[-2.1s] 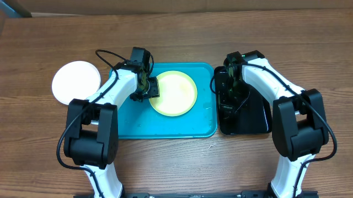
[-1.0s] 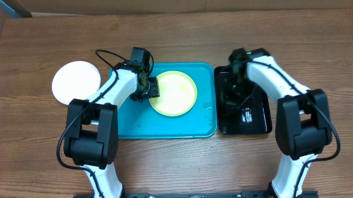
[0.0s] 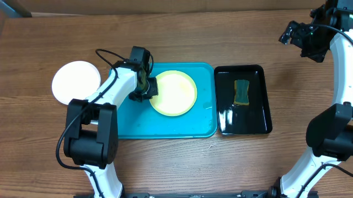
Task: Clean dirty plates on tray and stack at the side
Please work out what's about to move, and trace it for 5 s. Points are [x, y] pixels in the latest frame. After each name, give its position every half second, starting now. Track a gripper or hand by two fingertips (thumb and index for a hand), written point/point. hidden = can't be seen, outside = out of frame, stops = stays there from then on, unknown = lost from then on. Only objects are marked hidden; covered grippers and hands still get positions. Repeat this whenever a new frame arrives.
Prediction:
yellow plate: [173, 93] [117, 72] [67, 70] [75, 68] [108, 57] [145, 51] [200, 64] [236, 71] [239, 69] [206, 61] [161, 56]
robot's left gripper: [149, 96]/[149, 96] [95, 67]/[95, 67] [37, 92]/[37, 92] [39, 87]/[39, 87] [58, 72]/[58, 72] [128, 54]/[128, 54] [186, 56]/[187, 56] [219, 61]/[219, 61] [227, 59]/[227, 59] [190, 57]/[190, 57] [103, 57]/[103, 57]

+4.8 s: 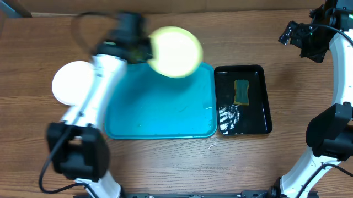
yellow plate: [174, 52] [142, 62] [109, 72] [77, 83] stops
robot's left gripper: [144, 51]/[144, 51] [59, 77]/[59, 77] [52, 93]/[52, 92] [46, 101]/[60, 83] [74, 84]/[92, 69] [96, 77]/[115, 66] stops
robot's right gripper: [279, 41]/[303, 53] [279, 41]/[303, 53] [279, 41]/[303, 54] [279, 41]/[303, 53] [279, 41]/[303, 54] [279, 41]/[303, 54] [276, 41]/[300, 53] [244, 30]/[275, 34] [323, 102]/outside [336, 119]/outside [272, 110]/[307, 101]

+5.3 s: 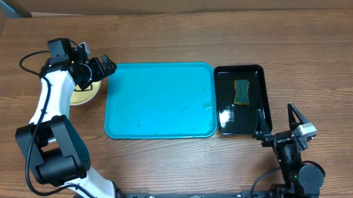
robot's left gripper: [96, 77]/[115, 66] [96, 77]/[115, 66] [96, 77]/[115, 66] [96, 77]/[115, 66] [95, 77]/[115, 66] [93, 54]/[120, 47] [80, 77]/[112, 72] [89, 113]/[118, 108] [75, 107]/[108, 105] [95, 117]/[122, 113] [96, 118]/[123, 114]

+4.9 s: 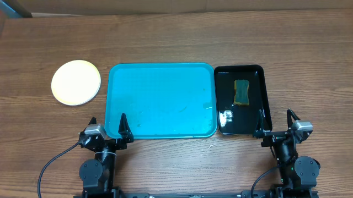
yellow plate: [76, 83] [76, 83] [76, 83] [76, 83] [76, 83] [76, 83] [75, 83] [74, 84] [63, 89] [37, 101] [26, 107]
human hand: outside outside outside outside outside outside outside outside [42, 102]/[49, 97] [21, 118]/[27, 111] [22, 116]/[29, 109]

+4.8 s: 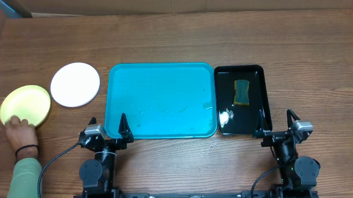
pinkish white plate: [75, 85] [74, 86] [69, 81] [77, 104] [71, 119] [66, 134] [61, 146] stops
white plate: hidden hidden [75, 85] [75, 86] [75, 90] [76, 94] [76, 97] stops
human hand: [8, 124]/[14, 117] [44, 104]/[52, 99] [48, 97]/[57, 92] [49, 121]/[59, 116] [33, 124]/[43, 119] [17, 127]/[26, 122] outside outside outside outside [12, 106]/[19, 98]

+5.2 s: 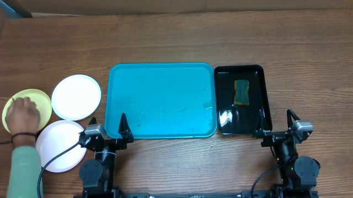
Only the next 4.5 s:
human hand: [12, 106]/[19, 98] [19, 106]/[26, 98] outside outside outside outside outside [37, 148]/[45, 141] outside outside

